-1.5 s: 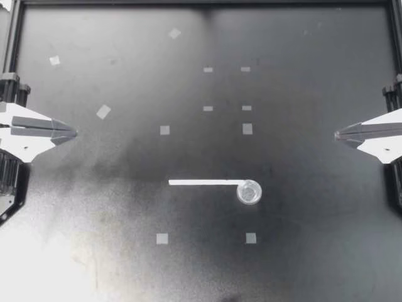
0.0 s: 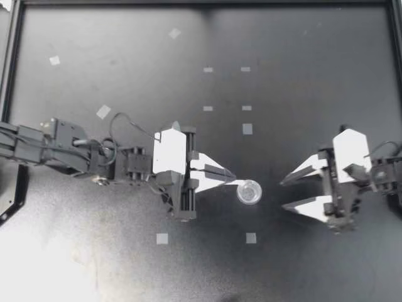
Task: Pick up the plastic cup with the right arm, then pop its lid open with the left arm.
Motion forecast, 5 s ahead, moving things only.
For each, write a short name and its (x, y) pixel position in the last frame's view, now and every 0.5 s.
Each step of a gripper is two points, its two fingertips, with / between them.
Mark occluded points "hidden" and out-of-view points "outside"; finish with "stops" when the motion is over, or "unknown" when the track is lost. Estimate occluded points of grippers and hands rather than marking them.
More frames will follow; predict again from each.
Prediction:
clear plastic cup with lid: (249, 192) (249, 192) (249, 192) (249, 192) (250, 193) (250, 196) (249, 198) (249, 196) (271, 173) (246, 166) (245, 167)
robot's left gripper: (229, 177)/(229, 177) (236, 183)/(236, 183) (238, 188)/(238, 188) (237, 189)/(237, 189) (239, 190)/(239, 190) (239, 191)/(239, 191) (239, 192)/(239, 192) (237, 191)/(237, 191) (207, 163)/(211, 171) (211, 164)/(215, 156) (220, 163)/(221, 155)
robot's right gripper: (287, 209)/(285, 177) (270, 210)/(270, 179) (264, 208)/(265, 177) (259, 209)/(261, 178) (255, 209)/(257, 179) (257, 211)/(258, 181) (251, 209)/(250, 181) (253, 201)/(253, 187) (273, 180)/(271, 164) (247, 173)/(247, 157) (236, 175)/(236, 159)

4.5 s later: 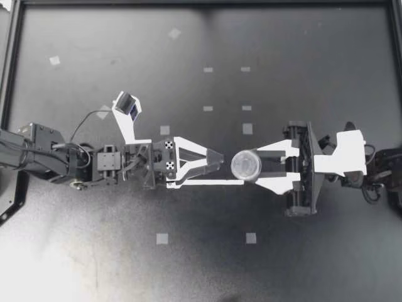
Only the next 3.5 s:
clear plastic cup with lid: (246, 166) (245, 167) (243, 168) (247, 161) (254, 149) stops
robot's left gripper: (211, 164)/(215, 156) (220, 163)/(221, 155) (222, 159)/(222, 157) (209, 140)/(209, 151) (197, 137)/(199, 183) stops
robot's right gripper: (247, 173)/(247, 157) (236, 175)/(236, 159) (237, 176)/(237, 161) (241, 171)/(241, 156) (250, 160)/(250, 145) (246, 162)/(246, 147) stops

